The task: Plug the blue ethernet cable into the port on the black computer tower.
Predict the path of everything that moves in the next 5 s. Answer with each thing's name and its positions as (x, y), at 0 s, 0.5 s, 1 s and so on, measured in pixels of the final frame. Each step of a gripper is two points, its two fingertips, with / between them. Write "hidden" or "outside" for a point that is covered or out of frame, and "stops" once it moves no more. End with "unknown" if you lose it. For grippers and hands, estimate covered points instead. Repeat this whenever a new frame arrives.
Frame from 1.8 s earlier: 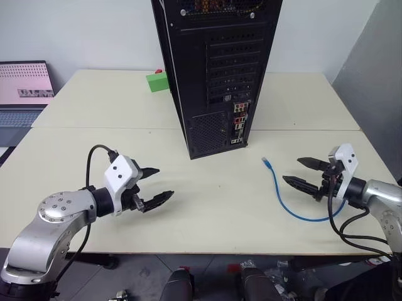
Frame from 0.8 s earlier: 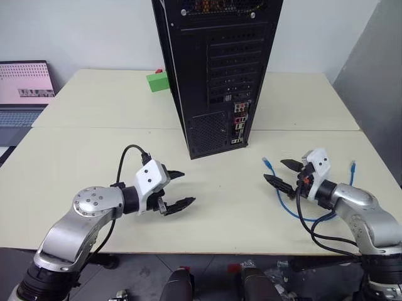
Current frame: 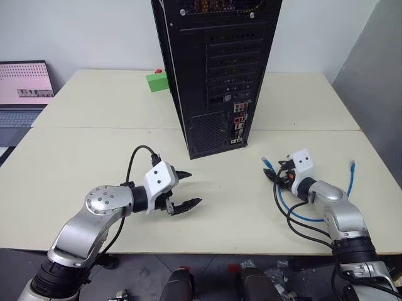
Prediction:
blue ethernet cable: (310, 197) (307, 196) (295, 202) (287, 206) (286, 206) (287, 205) (287, 205) (287, 204) (286, 201) stops
left gripper: (192, 174)/(202, 199) (195, 173)/(206, 197) (206, 174)/(213, 199) (216, 181)/(219, 204) (219, 190)/(221, 202) (223, 188)/(224, 195) (227, 183)/(225, 191) (227, 181)/(224, 190) (226, 178)/(223, 187) stops
right gripper: (278, 162)/(263, 169) (262, 166)/(256, 170) (240, 182)/(238, 186) (228, 191)/(226, 197) (227, 192)/(225, 198) (235, 183)/(233, 198) (236, 177)/(233, 195) (229, 177)/(227, 190) (227, 179)/(226, 185) stops

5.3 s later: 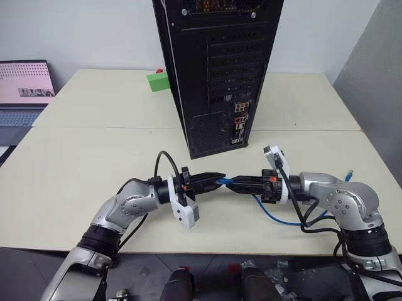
blue ethernet cable: (286, 199) (286, 198) (290, 195) (291, 186) (291, 177) (290, 178) (290, 178) (288, 177) (287, 176) stops
left gripper: (226, 175)/(223, 184) (220, 170)/(220, 185) (205, 160)/(214, 184) (198, 145)/(216, 168) (192, 131)/(217, 152) stops
right gripper: (229, 180)/(225, 185) (230, 177)/(227, 182) (240, 167)/(237, 171) (245, 148)/(242, 150) (249, 128)/(246, 130) (248, 127)/(245, 130) (248, 128)/(245, 130) (246, 126)/(243, 129) (244, 125)/(241, 128) (242, 124)/(239, 127) (246, 126)/(239, 130)

